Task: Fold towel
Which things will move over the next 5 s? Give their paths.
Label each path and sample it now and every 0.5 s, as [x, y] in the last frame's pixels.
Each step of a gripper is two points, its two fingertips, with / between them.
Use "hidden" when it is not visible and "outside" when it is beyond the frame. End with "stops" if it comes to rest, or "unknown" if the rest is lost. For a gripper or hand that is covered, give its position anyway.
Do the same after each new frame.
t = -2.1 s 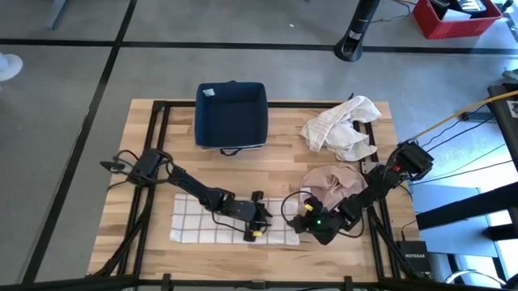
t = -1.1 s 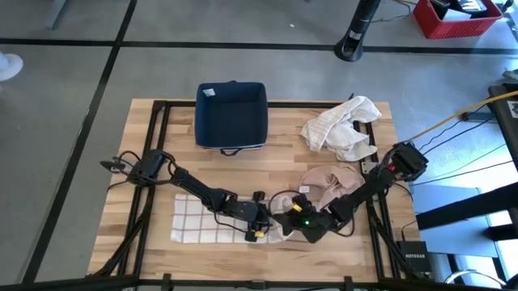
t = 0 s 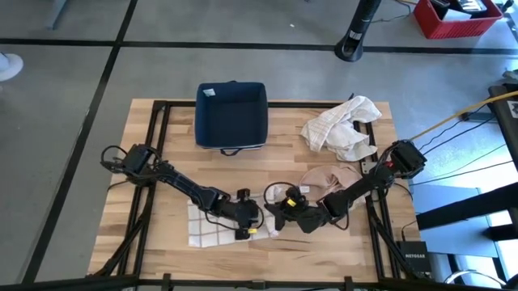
robot's left gripper: [258, 213]/[258, 221] [235, 215]/[235, 222] [221, 218]/[222, 225] [227, 219]/[228, 226] [203, 222]/[205, 229] [205, 221]/[207, 228] [204, 223]/[205, 230] [191, 225]/[192, 233] [197, 219]/[198, 226] [213, 219]/[214, 226] [205, 237]/[206, 244]
robot's right gripper: [265, 205]/[265, 205] [260, 203]/[261, 203] [249, 207]/[250, 207] [226, 212]/[226, 211] [221, 213]/[221, 213] [213, 216]/[213, 216] [211, 216]/[213, 214] [208, 217]/[213, 212] [208, 220]/[213, 214] [226, 236]/[227, 226] [236, 224]/[237, 215]

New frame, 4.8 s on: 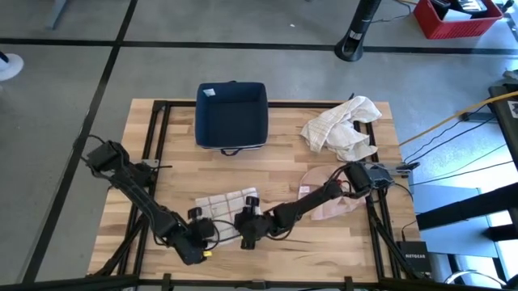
white checked towel: [228, 217] [226, 218] [219, 220] [202, 221] [194, 217] [185, 213] [178, 210] stops
pink towel: [333, 192] [333, 192] [333, 192] [333, 192] [333, 192] [333, 192] [333, 192] [331, 192] [328, 197] [310, 205] [279, 186]
robot's left gripper: [209, 233]/[210, 241] [213, 230]/[214, 237] [204, 218]/[206, 224] [186, 232]/[190, 237] [210, 218]/[212, 225] [187, 202]/[191, 207] [205, 207]/[208, 214] [221, 207]/[222, 214] [222, 204]/[223, 212] [226, 204]/[227, 212] [233, 202]/[235, 210]
robot's right gripper: [235, 226]/[237, 216] [235, 225]/[236, 215] [244, 223]/[246, 213] [222, 198]/[224, 189] [244, 210]/[246, 200] [293, 207]/[300, 199] [295, 206]/[304, 201] [295, 195]/[303, 191] [283, 200]/[284, 200] [257, 186]/[257, 186] [261, 137]/[261, 137]

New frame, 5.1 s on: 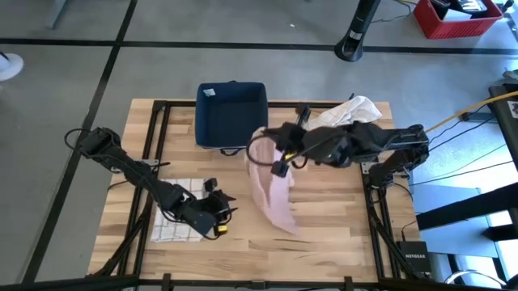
pink towel: [272, 181] [267, 184] [267, 188] [267, 188] [267, 187] [266, 185] [267, 182] [268, 178] [270, 175] [267, 195] [277, 171]
robot's left gripper: [236, 199]/[238, 207] [240, 177]/[245, 188] [234, 174]/[237, 184] [232, 163]/[233, 171] [234, 164]/[234, 165] [228, 161]/[228, 162] [216, 132]/[216, 132] [215, 146]/[215, 146] [209, 179]/[209, 179] [204, 186]/[204, 186] [209, 134]/[209, 134]
robot's right gripper: [263, 131]/[263, 130] [292, 152]/[292, 152] [305, 187]/[305, 187] [299, 200]/[299, 200] [298, 200]/[298, 200] [312, 172]/[312, 172] [344, 124]/[344, 123] [340, 141]/[340, 141] [330, 176]/[330, 176] [338, 179]/[338, 179] [347, 126]/[347, 126]

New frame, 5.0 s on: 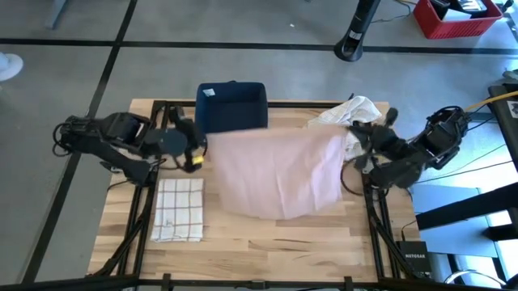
pink towel: [277, 171] [275, 166] [273, 161] [264, 187] [265, 200] [265, 194] stops
robot's left gripper: [209, 134]/[209, 134] [210, 126]/[210, 126] [208, 170]/[208, 170] [212, 213]/[212, 213] [213, 238]/[213, 239] [217, 206]/[217, 206] [222, 205]/[222, 205] [215, 205]/[216, 210] [210, 205]/[210, 207] stops
robot's right gripper: [347, 126]/[347, 126] [343, 128]/[343, 128] [334, 169]/[334, 169] [330, 221]/[330, 221] [330, 240]/[330, 240] [317, 204]/[317, 204] [322, 202]/[322, 202] [319, 200]/[319, 200] [318, 201]/[318, 201] [319, 200]/[324, 197] [322, 212]/[323, 201]

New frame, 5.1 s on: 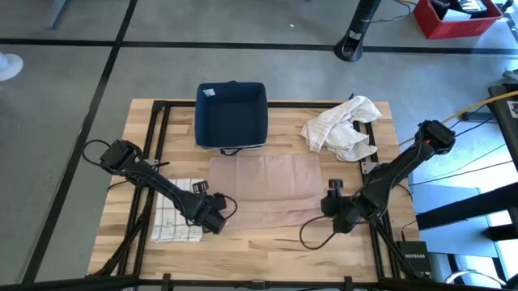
pink towel: [266, 192] [266, 192] [266, 192] [268, 203] [270, 215] [271, 216] [271, 206] [271, 202] stops
robot's left gripper: [212, 204]/[212, 204] [213, 203]/[213, 203] [212, 205]/[212, 205] [208, 212]/[208, 212] [208, 264]/[208, 264] [210, 241]/[210, 241] [215, 191]/[215, 191] [215, 183]/[215, 183] [217, 178]/[217, 178] [212, 173]/[215, 179] [222, 204]/[223, 211]
robot's right gripper: [323, 212]/[322, 201] [319, 206]/[318, 197] [321, 201]/[321, 201] [326, 211]/[326, 211] [335, 258]/[335, 258] [328, 231]/[328, 231] [326, 189]/[326, 189] [324, 186]/[324, 186] [323, 183]/[324, 181] [327, 182]/[333, 176] [318, 207]/[321, 199]

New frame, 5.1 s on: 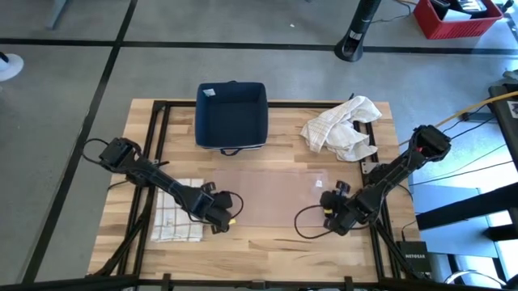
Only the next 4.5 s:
pink towel: [270, 198] [270, 200] [270, 203] [270, 215] [267, 226] stops
robot's left gripper: [219, 205]/[221, 212] [221, 210]/[222, 217] [224, 197]/[226, 204] [223, 216]/[224, 223] [217, 201]/[218, 209] [207, 196]/[209, 202] [207, 197]/[209, 202] [209, 200]/[209, 202] stops
robot's right gripper: [322, 209]/[325, 201] [322, 210]/[325, 202] [317, 183]/[323, 177] [319, 198]/[323, 191] [317, 205]/[320, 197] [312, 203]/[316, 195] [311, 205]/[315, 197] [311, 205]/[314, 196] [313, 207]/[315, 198] [312, 202]/[314, 194]

